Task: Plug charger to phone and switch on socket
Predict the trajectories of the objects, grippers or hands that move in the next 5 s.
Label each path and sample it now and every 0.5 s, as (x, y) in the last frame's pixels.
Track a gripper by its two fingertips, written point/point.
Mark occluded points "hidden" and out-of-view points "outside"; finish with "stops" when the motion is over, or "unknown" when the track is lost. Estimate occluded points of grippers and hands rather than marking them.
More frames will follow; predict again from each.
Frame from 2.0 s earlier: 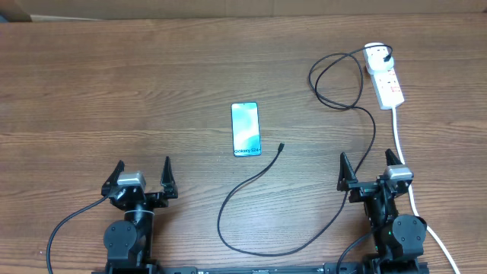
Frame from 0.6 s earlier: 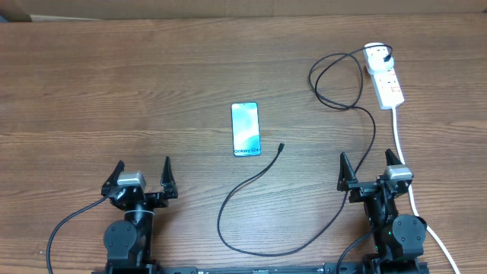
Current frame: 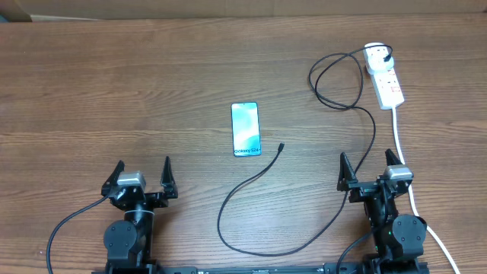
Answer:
robot's left gripper: (125, 163)/(166, 159) (129, 153)/(171, 155) (119, 140)/(166, 144) (140, 103)/(183, 105) (177, 101)/(220, 99) (208, 97)/(248, 91) (225, 118)/(261, 113) (229, 122)/(264, 117) (230, 122)/(264, 118) (229, 130)/(262, 126) (224, 129)/(257, 123)

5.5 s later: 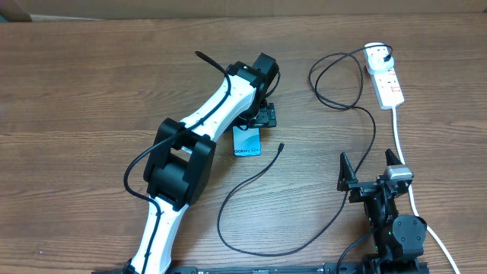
robot's left gripper: (231, 129)/(264, 125) (229, 134)/(262, 130) (230, 134)/(263, 130) (230, 135)/(261, 132) (229, 135)/(261, 132) (230, 135)/(260, 132) (231, 135)/(259, 133) (232, 135)/(258, 133) (232, 136)/(257, 133) (231, 139)/(255, 136) (224, 143)/(248, 138)

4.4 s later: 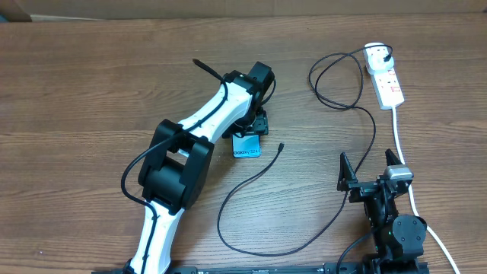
Galaxy smartphone with blue screen: (246, 131) (239, 135) (242, 132) (252, 120) (256, 101) (249, 88) (240, 84) stops
robot's left gripper: (232, 137)/(256, 135) (227, 141)/(251, 137) (232, 137)/(256, 132) (246, 129)/(266, 117) (253, 113)/(263, 90) (245, 99)/(247, 71) (240, 97)/(241, 67) stops
robot's right gripper: (345, 154)/(386, 151) (345, 154)/(386, 151) (345, 154)/(386, 151) (345, 154)/(386, 151) (345, 154)/(386, 151) (345, 154)/(386, 151) (345, 154)/(386, 151) (346, 153)/(388, 148) (333, 162)/(373, 142) (326, 138)/(361, 126) (285, 79)/(302, 72)

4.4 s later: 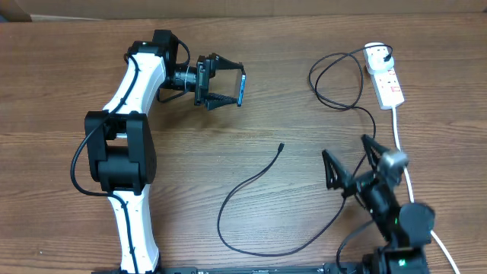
Galaxy smartphone with blue screen: (241, 85) (241, 85) (241, 86) (240, 86) (247, 86) (250, 88) hidden hidden (257, 93) (263, 91) (264, 91)
robot's left gripper: (239, 97)/(242, 69) (238, 96)/(242, 69) (237, 95)/(241, 68) (238, 96)/(244, 71) (241, 98)/(249, 73) (244, 99)/(255, 77) (247, 101)/(258, 78) (247, 102)/(259, 80) (252, 105)/(265, 84) (248, 104)/(263, 85) (210, 86)/(238, 68)
robot's right gripper: (327, 149)/(362, 135) (293, 82)/(313, 71) (247, 96)/(278, 99) (244, 87)/(276, 95) (246, 90)/(275, 98) (244, 93)/(270, 101) (245, 96)/(266, 102) (248, 97)/(264, 102) (257, 103)/(268, 107) (271, 94)/(289, 102) (277, 83)/(305, 91)

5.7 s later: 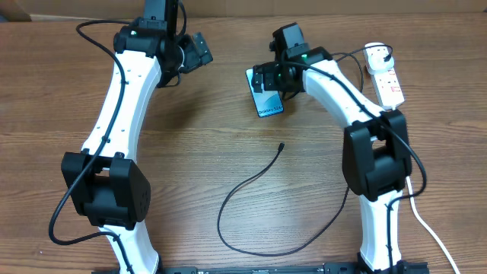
Galaxy smartphone with blue screen: (265, 91) (265, 91) (259, 92) (254, 94) (250, 94) stops
robot's left gripper: (174, 75)/(206, 57) (173, 78)/(205, 60) (173, 78)/(205, 60) (173, 78)/(205, 60) (175, 75)/(210, 63) (193, 72)/(228, 68) (221, 71)/(258, 73) (232, 81)/(266, 77) (233, 90)/(263, 85) (234, 97)/(264, 93) (234, 98)/(260, 95)
robot's right gripper: (255, 83)/(286, 83) (252, 92)/(282, 89) (236, 106)/(265, 99) (254, 89)/(287, 87) (275, 54)/(314, 58) (304, 41)/(349, 50) (314, 41)/(360, 51) (361, 49)/(404, 68) (358, 52)/(401, 72) (353, 54)/(396, 73) (353, 54)/(395, 73)

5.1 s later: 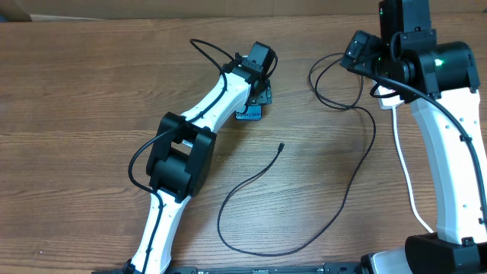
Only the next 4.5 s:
Galaxy smartphone with blue screen: (249, 95) (249, 97) (249, 99) (249, 100) (249, 100) (249, 101) (248, 102) (248, 111) (248, 123) (248, 127)
robot's left gripper: (233, 100)/(260, 97) (237, 109)/(260, 108) (236, 133)/(262, 131) (230, 117)/(263, 116) (229, 106)/(261, 104) (232, 108)/(263, 107) (235, 112)/(261, 112) (235, 121)/(258, 121) (234, 136)/(267, 136) (232, 121)/(261, 122)

